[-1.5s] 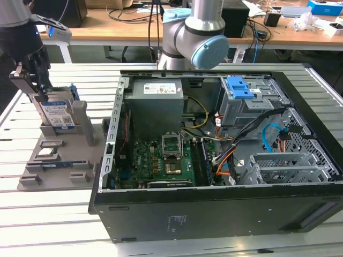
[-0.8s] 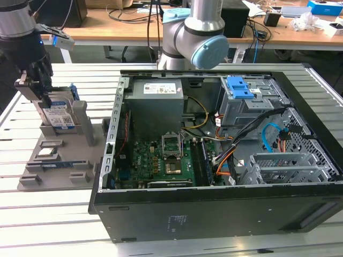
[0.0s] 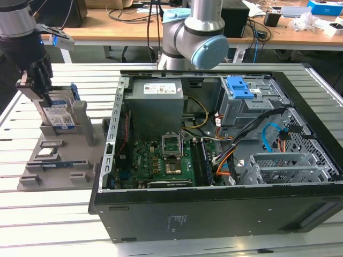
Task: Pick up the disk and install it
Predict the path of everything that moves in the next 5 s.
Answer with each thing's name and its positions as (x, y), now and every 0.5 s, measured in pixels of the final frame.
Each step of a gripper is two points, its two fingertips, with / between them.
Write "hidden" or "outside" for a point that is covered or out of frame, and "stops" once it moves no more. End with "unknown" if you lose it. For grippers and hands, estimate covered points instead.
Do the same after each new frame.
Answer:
hard disk in blue caddy: (58, 110) (58, 109) (58, 108) (58, 107) (57, 104) (56, 102) (55, 100) (54, 98) (54, 97) (53, 96) (52, 94)
robot gripper: (46, 107)/(50, 101) (46, 106)/(50, 100) (46, 105)/(49, 99) (45, 103)/(49, 98) (44, 101)/(48, 95) (43, 98)/(47, 93) (43, 96)/(46, 91) (42, 95)/(46, 90) (41, 94)/(45, 88) (40, 92)/(44, 87) (40, 90)/(43, 85)

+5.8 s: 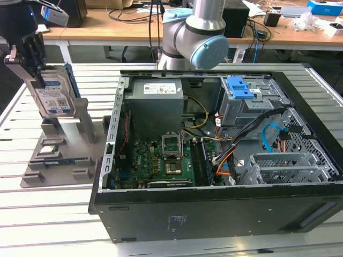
hard disk in blue caddy: (51, 92) (50, 90) (49, 88) (49, 87) (48, 86) (47, 83) (46, 79) (45, 75) (44, 71) (42, 67) (40, 62)
robot gripper: (39, 88)/(42, 82) (38, 86)/(41, 80) (37, 84)/(40, 79) (36, 83)/(40, 77) (35, 81)/(39, 76) (34, 78)/(37, 73) (32, 74)/(36, 69) (30, 69)/(34, 64) (27, 65)/(32, 60) (25, 60)/(30, 55) (23, 55)/(27, 51)

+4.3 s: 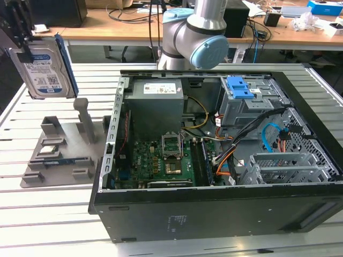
hard disk in blue caddy: (43, 69) (41, 64) (39, 60) (38, 55) (36, 51) (34, 46) (32, 40) (29, 35) (25, 23) (24, 20) (28, 20)
robot gripper: (26, 62)/(31, 57) (24, 57)/(28, 53) (21, 53)/(26, 48) (19, 48)/(24, 43) (17, 43)/(21, 38) (14, 38)/(19, 33) (12, 32)/(16, 28) (9, 27)/(14, 22) (3, 14)/(9, 10) (2, 11)/(7, 7) (6, 11)/(12, 7)

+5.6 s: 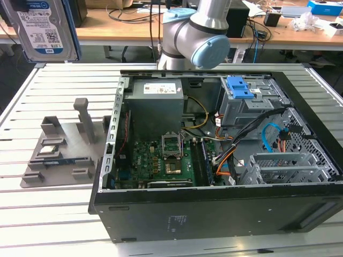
hard disk in blue caddy: (40, 20) (52, 20) (63, 20) (74, 20) (84, 21) (93, 21) (100, 21) (113, 21) (127, 21) (141, 22) (155, 22)
robot gripper: (20, 11)/(25, 7) (33, 11)/(37, 7) (45, 11)/(49, 8) (56, 12)/(60, 8) (68, 12)/(71, 8) (78, 12)/(81, 9) (86, 12)/(89, 9) (100, 13)/(102, 9) (115, 13)/(117, 9) (130, 13)/(131, 9) (144, 13)/(145, 10)

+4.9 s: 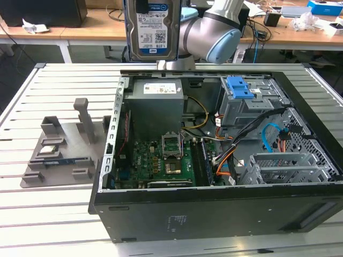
hard disk in blue caddy: (153, 22) (164, 22) (174, 22) (184, 22) (190, 22) (197, 22) (201, 22) (203, 25) (204, 28) (206, 32) (207, 35)
robot gripper: (142, 13)/(143, 10) (154, 13)/(155, 10) (165, 14)/(165, 10) (175, 14)/(175, 10) (181, 14)/(181, 10) (189, 14)/(188, 10) (193, 14)/(192, 11) (195, 17)/(194, 13) (197, 20)/(196, 16) (198, 23)/(197, 18) (199, 26)/(198, 21)

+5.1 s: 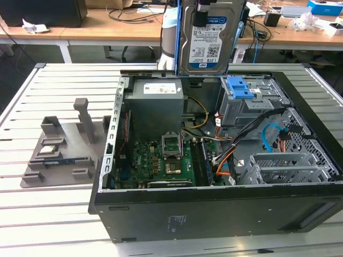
hard disk in blue caddy: (207, 35) (209, 38) (210, 40) (211, 42) (212, 44) (214, 47) (215, 50) (217, 53) (218, 56) (220, 59) (221, 62)
robot gripper: (199, 27)/(198, 22) (200, 29)/(199, 24) (201, 31)/(200, 26) (202, 33)/(201, 28) (203, 36)/(202, 30) (205, 38)/(203, 33) (206, 42)/(204, 36) (207, 45)/(206, 39) (209, 48)/(207, 42) (210, 51)/(208, 45) (211, 54)/(209, 48)

